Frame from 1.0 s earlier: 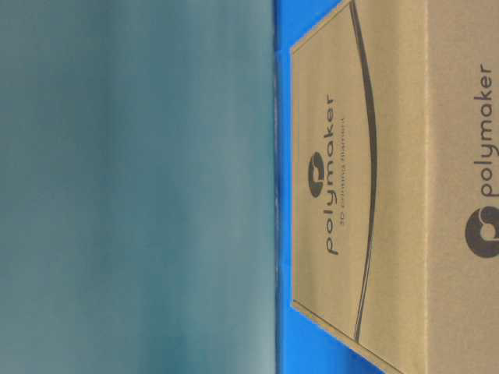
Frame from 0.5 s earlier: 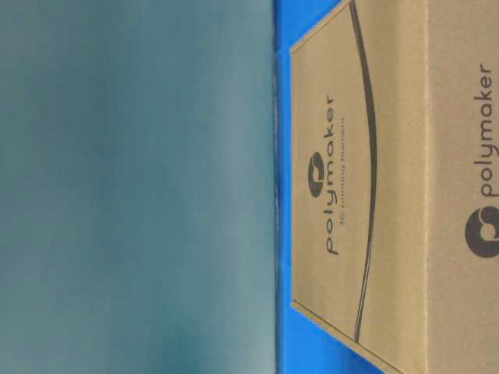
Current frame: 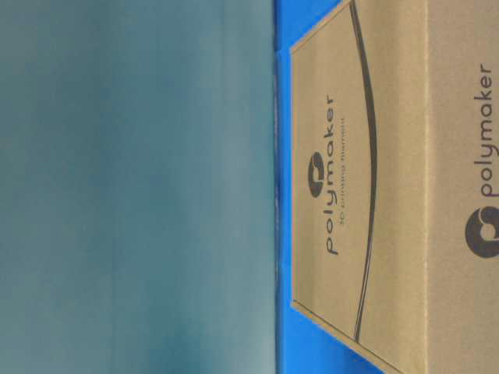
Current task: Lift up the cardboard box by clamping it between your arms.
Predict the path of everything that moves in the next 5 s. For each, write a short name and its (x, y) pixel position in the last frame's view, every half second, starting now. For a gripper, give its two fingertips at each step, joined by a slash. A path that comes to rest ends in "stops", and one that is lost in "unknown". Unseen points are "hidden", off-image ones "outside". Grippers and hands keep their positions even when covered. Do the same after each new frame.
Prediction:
brown Polymaker cardboard box: (409, 182) (409, 182) (409, 182) (410, 186) (407, 187) (390, 184) (317, 185) (237, 181) (315, 183) (394, 188) (407, 192)
left gripper: outside outside outside (352, 344)/(382, 366) (347, 342)/(376, 364) (319, 336)/(346, 360) (246, 339)/(263, 363) (171, 337)/(177, 364) (250, 338)/(270, 363) (324, 344)/(352, 367) (337, 351)/(366, 372)
right gripper: outside outside outside (349, 25)/(376, 2) (346, 27)/(372, 4) (328, 24)/(353, 2) (250, 24)/(267, 2) (171, 19)/(179, 0) (236, 23)/(254, 2) (319, 30)/(342, 7) (338, 30)/(362, 9)

